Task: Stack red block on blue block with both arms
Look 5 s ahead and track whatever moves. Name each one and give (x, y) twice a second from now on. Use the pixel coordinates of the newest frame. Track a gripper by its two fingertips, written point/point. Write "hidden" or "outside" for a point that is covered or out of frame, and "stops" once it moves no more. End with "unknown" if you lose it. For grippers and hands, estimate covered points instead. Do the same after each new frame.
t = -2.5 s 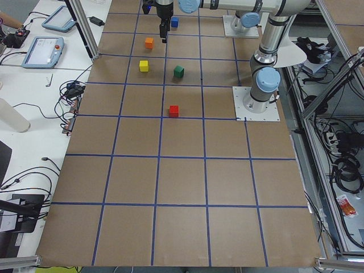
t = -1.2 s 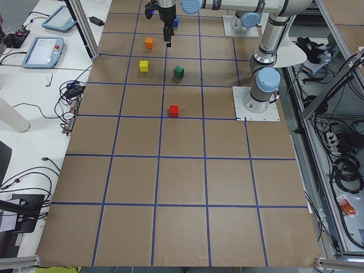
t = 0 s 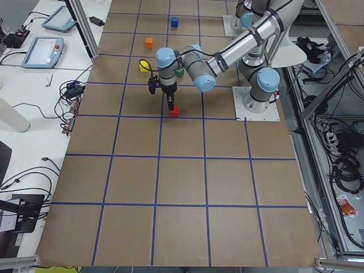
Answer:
red block: (174, 111) (174, 111) (174, 111) (172, 101) (171, 92) (169, 82) (170, 64) (169, 53) (167, 54) stops
robot's left gripper: (172, 110)/(171, 97) (172, 116)/(172, 103) (173, 117)/(173, 105) (175, 115)/(175, 108) (174, 109)/(174, 101) (170, 85)/(170, 78) (170, 64)/(170, 58) (171, 54)/(170, 48) (169, 53)/(168, 47) (167, 57)/(167, 52) (166, 57)/(166, 50)

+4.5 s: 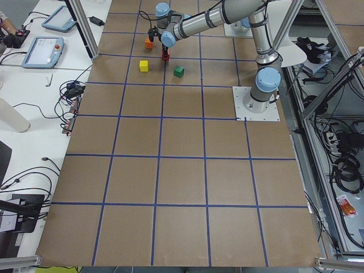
robot's left gripper: (167, 57)/(167, 52) (166, 57)/(166, 50) (159, 55)/(158, 44) (156, 57)/(157, 46) (163, 45)/(164, 33) (164, 42)/(165, 30) (166, 43)/(167, 31) stops
robot's right gripper: outside outside outside (167, 13)/(167, 5) (166, 31)/(166, 23) (166, 45)/(166, 37) (166, 53)/(166, 45) (166, 56)/(166, 48) (166, 58)/(166, 50) (166, 58)/(166, 53) (163, 50)/(163, 45)

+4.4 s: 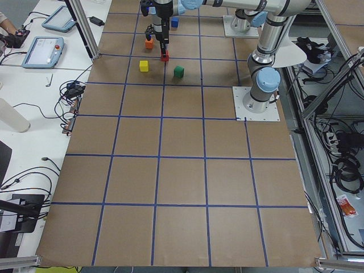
red block: (164, 56) hidden hidden hidden hidden hidden hidden (175, 15) stops
robot's right gripper: (166, 58)/(166, 52) (164, 54)/(163, 49) (160, 29)/(161, 25) (165, 9)/(166, 5) (172, 10)/(173, 5) (174, 14)/(175, 10) (176, 16)/(177, 11) (177, 16)/(177, 12) (177, 17)/(177, 13) (177, 17)/(177, 13) (176, 16)/(177, 9)

